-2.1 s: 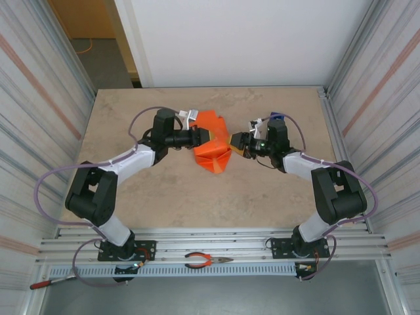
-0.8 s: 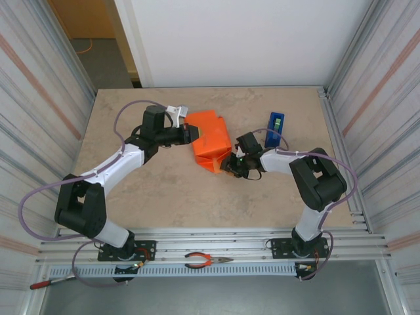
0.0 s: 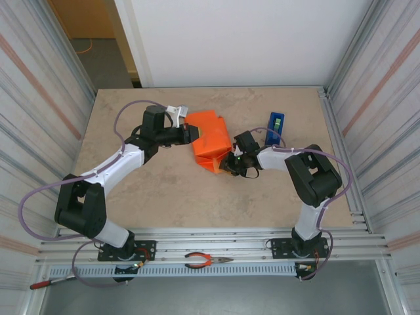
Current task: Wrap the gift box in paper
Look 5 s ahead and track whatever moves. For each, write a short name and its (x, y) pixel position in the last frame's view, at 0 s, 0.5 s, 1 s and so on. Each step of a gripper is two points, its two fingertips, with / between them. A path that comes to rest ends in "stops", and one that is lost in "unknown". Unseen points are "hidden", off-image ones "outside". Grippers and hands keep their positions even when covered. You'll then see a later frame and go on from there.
robot's left gripper: (201, 132)/(202, 132) (201, 133)/(202, 133) (201, 133)/(202, 133) (203, 142)/(204, 142) (213, 160)/(213, 160) (218, 164)/(218, 164) (215, 161)/(215, 161) (215, 160)/(215, 160) (215, 151)/(215, 151) (214, 147)/(215, 147) (216, 145)/(216, 146)
robot's right gripper: (220, 168)/(223, 170) (222, 169)/(222, 169) (223, 163)/(223, 163) (223, 160)/(224, 160) (223, 157)/(223, 158) stops

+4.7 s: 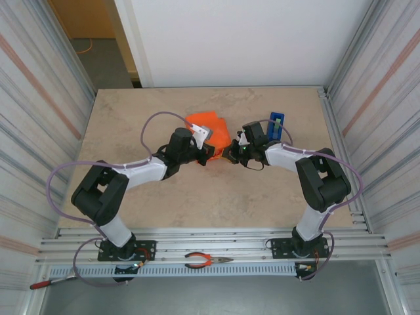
robot's left gripper: (215, 147)/(215, 148) (215, 145)/(216, 145) (213, 152)/(213, 152) (214, 156)/(214, 156) (213, 150)/(213, 150) (212, 148)/(213, 148) (212, 143)/(212, 143) (212, 146)/(212, 146) (211, 142)/(213, 143) stops

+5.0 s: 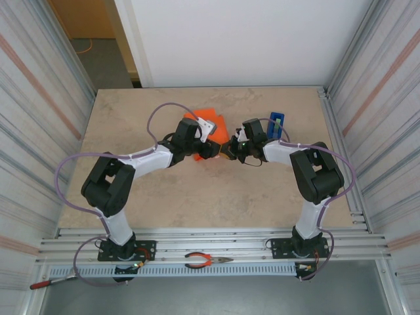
robot's left gripper: (211, 142)/(219, 147) (206, 139)/(219, 146) (207, 140)/(222, 148) (208, 136)/(224, 144) (203, 132)/(218, 135) (201, 131)/(213, 134) (195, 138)/(213, 149) (197, 142)/(210, 161) (200, 140)/(209, 160) (201, 139)/(207, 152) (203, 140)/(207, 149)
robot's right gripper: (219, 151)/(220, 152) (219, 152)/(220, 152) (219, 151)/(220, 152) (220, 152)/(220, 152) (219, 151)/(220, 152) (220, 153)/(220, 153) (220, 154)/(220, 154) (220, 152)/(220, 152) (219, 152)/(220, 152) (219, 152)/(219, 152) (230, 151)/(231, 152)

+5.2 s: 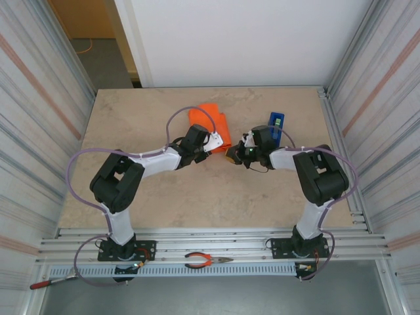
robot's right gripper: (224, 155)/(224, 155) (216, 150)/(216, 150) (216, 150)/(216, 150) (216, 149)/(216, 149) (216, 149)/(216, 149) (228, 145)/(228, 146) (273, 123)/(276, 130) (276, 127)/(279, 134) (276, 130)/(277, 133) (277, 131)/(277, 132) (274, 133)/(274, 134)

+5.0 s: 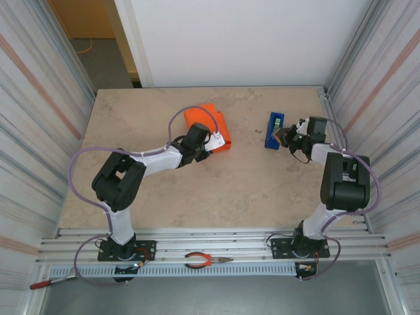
piece of clear tape: (274, 138) (273, 142) (273, 145) (272, 146) (271, 146) (267, 153) (249, 154) (227, 154) (219, 153) stops
robot's right gripper: (274, 134)/(274, 134) (275, 139)/(275, 139) (273, 145)/(274, 145) (273, 144)/(273, 144) (272, 144)/(272, 144) (268, 152)/(268, 152) (244, 145)/(245, 145) (226, 149)/(226, 149) (219, 149)/(219, 149) (217, 146)/(217, 146) (216, 145)/(216, 145)

